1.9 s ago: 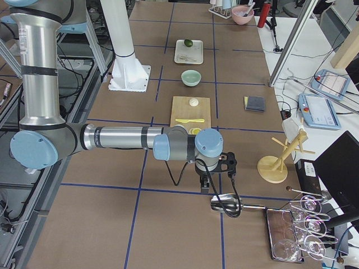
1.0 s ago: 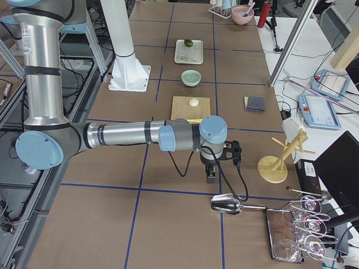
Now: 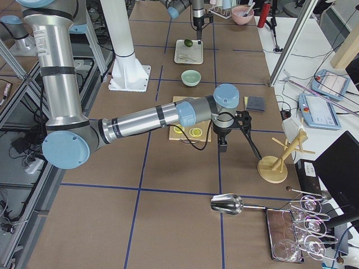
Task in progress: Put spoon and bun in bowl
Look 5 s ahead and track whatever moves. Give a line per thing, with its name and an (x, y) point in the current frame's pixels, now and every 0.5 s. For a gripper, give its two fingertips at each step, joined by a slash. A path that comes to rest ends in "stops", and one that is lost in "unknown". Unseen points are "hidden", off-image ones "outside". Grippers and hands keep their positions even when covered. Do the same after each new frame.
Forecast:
white spoon: (187, 58) (187, 58) (187, 58) (187, 58) (187, 58) (187, 58) (187, 58) (188, 55) (189, 51) (190, 48) hidden
robot's left gripper: (199, 38)/(199, 43) (193, 51)/(192, 57) (191, 53)/(191, 59) (190, 55)/(190, 61) (190, 55)/(190, 61) (189, 56)/(189, 61) (189, 57)/(189, 60) (189, 58)/(189, 60) (190, 54)/(190, 55) (196, 49)/(197, 50) (198, 59)/(199, 60)
robot's right gripper: (219, 132)/(221, 150) (221, 118)/(221, 135) (220, 113)/(220, 129) (218, 107)/(218, 123) (218, 101)/(217, 117) (218, 100)/(217, 116) (217, 100)/(217, 115) (217, 99)/(217, 114) (217, 99)/(216, 114) (213, 93)/(212, 106) (204, 87)/(203, 99)

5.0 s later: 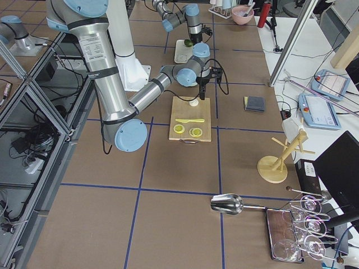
round white bun: (194, 102) (194, 102) (194, 102) (194, 102) (194, 102) (194, 98) (196, 91) (197, 85) (197, 79) (195, 75) (193, 73)
robot's left gripper: (199, 59)/(200, 59) (194, 68)/(195, 69) (195, 72)/(196, 73) (200, 63)/(205, 66) (203, 55)/(209, 57) (206, 50)/(211, 52) (210, 41)/(214, 45) (216, 25)/(217, 31) (216, 8)/(214, 15) outside/(209, 6) outside/(207, 4)
robot's right gripper: (204, 87)/(203, 99) (198, 89)/(197, 100) (198, 90)/(197, 100) (199, 91)/(198, 101) (199, 95)/(198, 104) (197, 96)/(196, 105) (195, 99)/(195, 101) (197, 89)/(197, 90) (198, 75)/(198, 76) (196, 70)/(196, 71) (195, 67)/(195, 71)

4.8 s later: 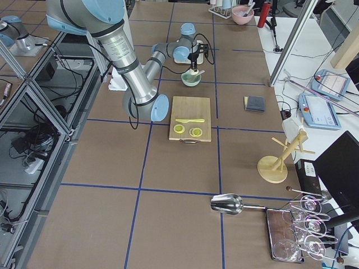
round white bun: (194, 72) (190, 76) (187, 78) (187, 78) hidden hidden (187, 78) stops
robot's left gripper: outside/(207, 4) outside/(205, 5) (207, 1)/(203, 7) outside/(202, 2) outside stops
robot's right gripper: (196, 69)/(196, 71) (196, 63)/(195, 71) (205, 68)/(204, 78) (214, 87)/(217, 99) (218, 105)/(222, 118) (213, 133)/(218, 149) (208, 169)/(213, 190) (198, 183)/(201, 205) (200, 184)/(202, 206) stops

